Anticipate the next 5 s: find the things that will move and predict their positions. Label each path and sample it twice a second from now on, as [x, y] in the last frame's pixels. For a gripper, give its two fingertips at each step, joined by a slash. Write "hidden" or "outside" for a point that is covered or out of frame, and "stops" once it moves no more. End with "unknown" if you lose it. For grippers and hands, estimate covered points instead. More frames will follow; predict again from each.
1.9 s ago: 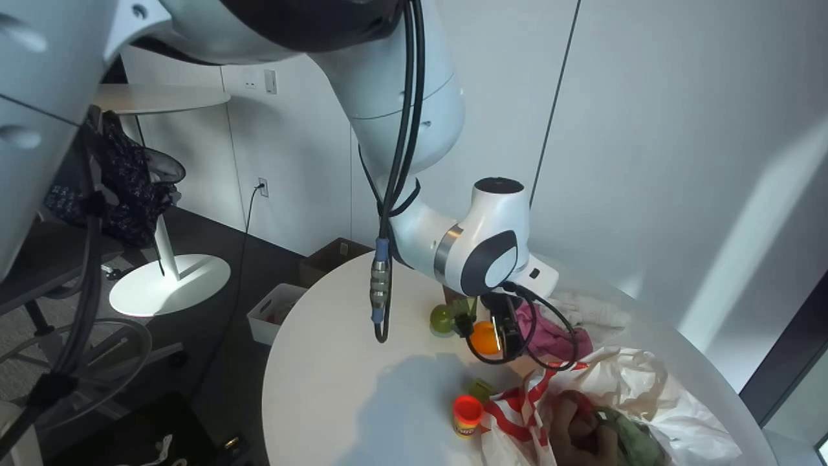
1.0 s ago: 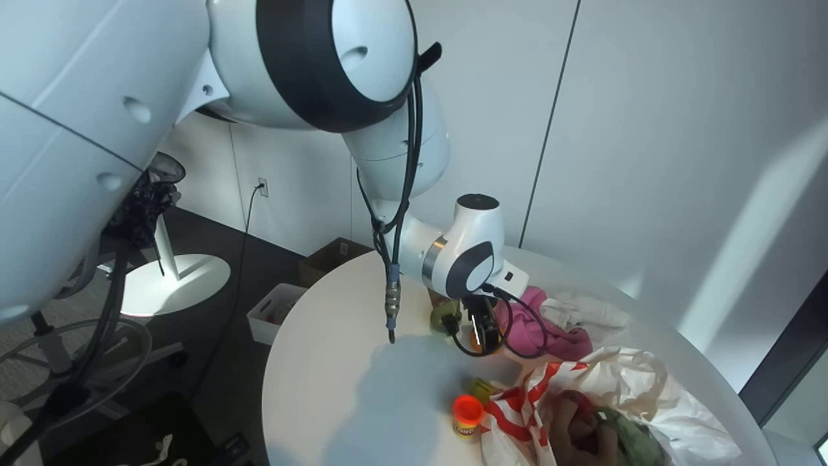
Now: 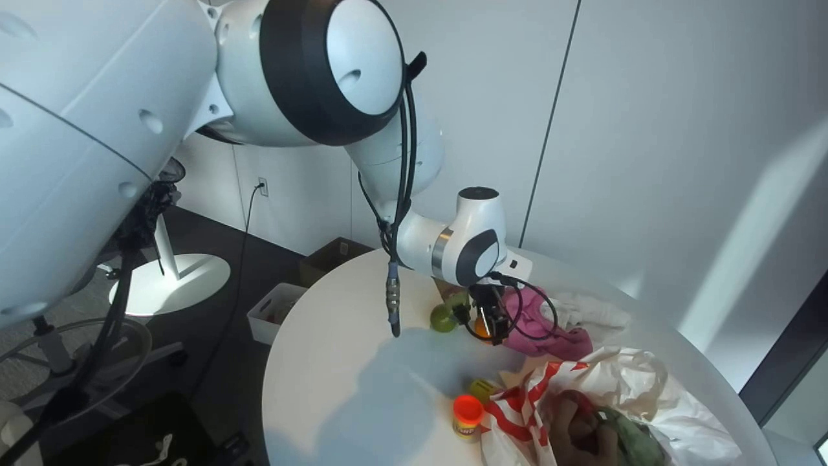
orange: [490, 328] [570, 348] [627, 418] [645, 443] [655, 462] [636, 465] stops
gripper: [495, 343]/[481, 320] [575, 361]/[556, 333] [632, 437]/[613, 398] outside/[637, 432] outside/[640, 443] [655, 451]/[630, 405] [548, 370]/[533, 335] [479, 338]/[465, 308] [450, 328]/[435, 300] [447, 327]/[428, 300] [444, 332]/[429, 313]

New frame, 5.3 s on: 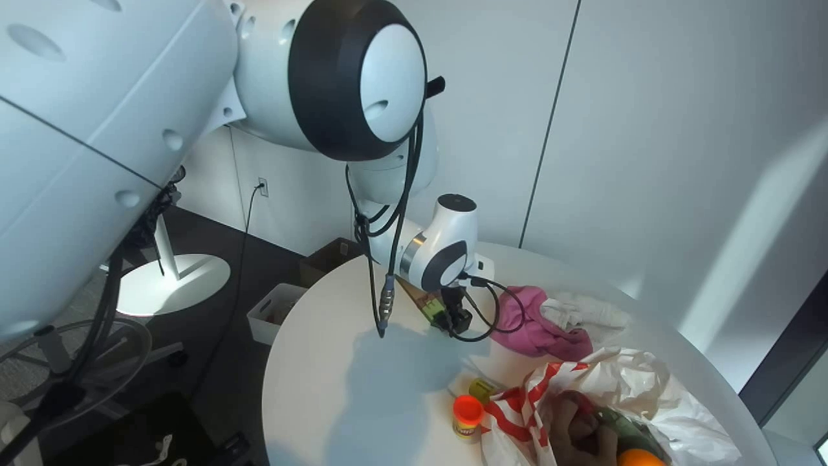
green pear: [449, 320] [534, 328] [611, 345] [642, 419] [618, 435] [598, 436] stops
gripper: [452, 334]/[437, 315] [510, 325]/[492, 305] [610, 366]/[591, 335] [625, 440]/[612, 401] [607, 457]/[598, 412] [594, 443]/[586, 393] [518, 388]/[514, 349] [478, 405]/[476, 366] [457, 427]/[455, 384] [465, 447]/[462, 402] [464, 446]/[461, 422]

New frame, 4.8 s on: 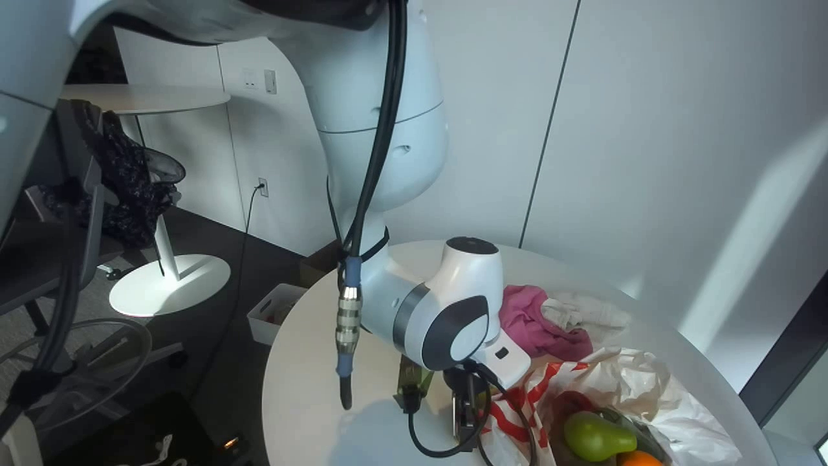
play-doh tub with orange lid: [467, 414] hidden hidden hidden [630, 434] [627, 461] hidden hidden hidden hidden hidden
gripper: [465, 448]/[462, 416] [471, 425]/[468, 402] [545, 393]/[539, 369] [593, 409]/[586, 384] [624, 458]/[618, 429] outside/[631, 440] [588, 419]/[577, 373] [483, 380]/[482, 341] [465, 407]/[467, 368] [470, 422]/[470, 380] [483, 422]/[479, 380]

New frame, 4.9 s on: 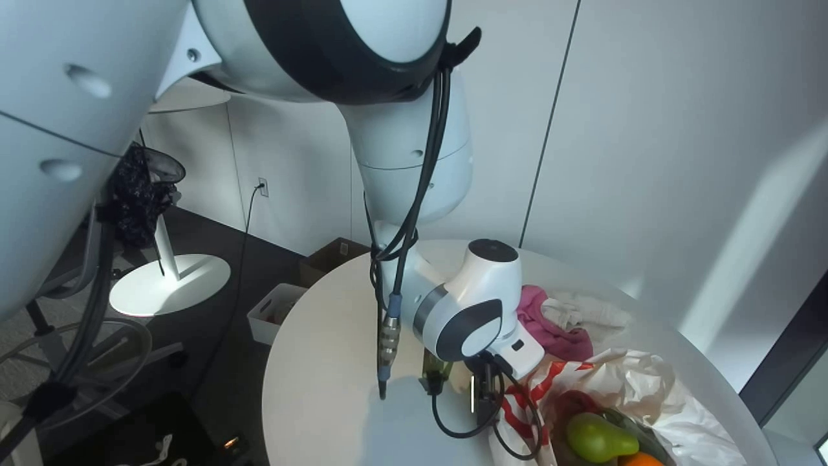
yellow tub with purple lid: hidden hidden [474, 387] [475, 387] [476, 387] [476, 386] [476, 385] [503, 391] [560, 407] [617, 422] [623, 436]
gripper: [482, 422]/[479, 380] [480, 415]/[477, 383] [473, 376]/[471, 345] [502, 379]/[498, 339] [469, 393]/[470, 354] [471, 413]/[476, 374] [476, 410]/[479, 388] [481, 391]/[483, 371] [550, 375]/[550, 353] [634, 437]/[632, 408] outside/[631, 446]

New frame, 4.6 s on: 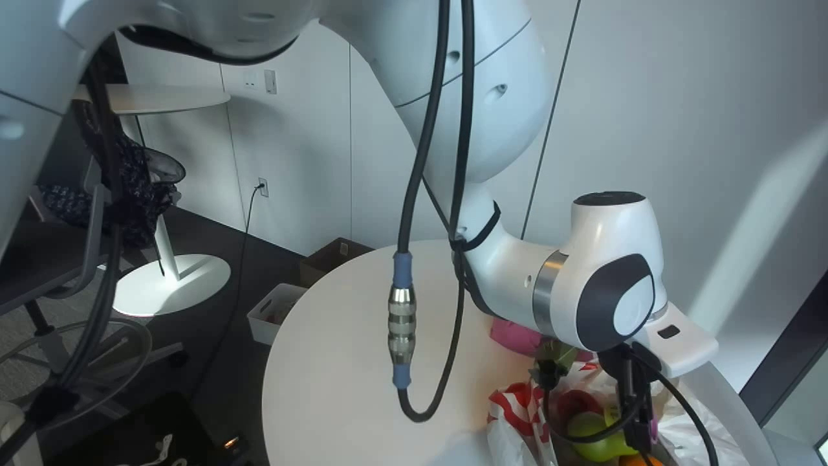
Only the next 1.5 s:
yellow tub with purple lid: [629, 425] [622, 439] [615, 453] [608, 465]
gripper: [642, 448]/[640, 419] outside/[626, 443] [600, 447]/[597, 398] [564, 390]/[558, 347]

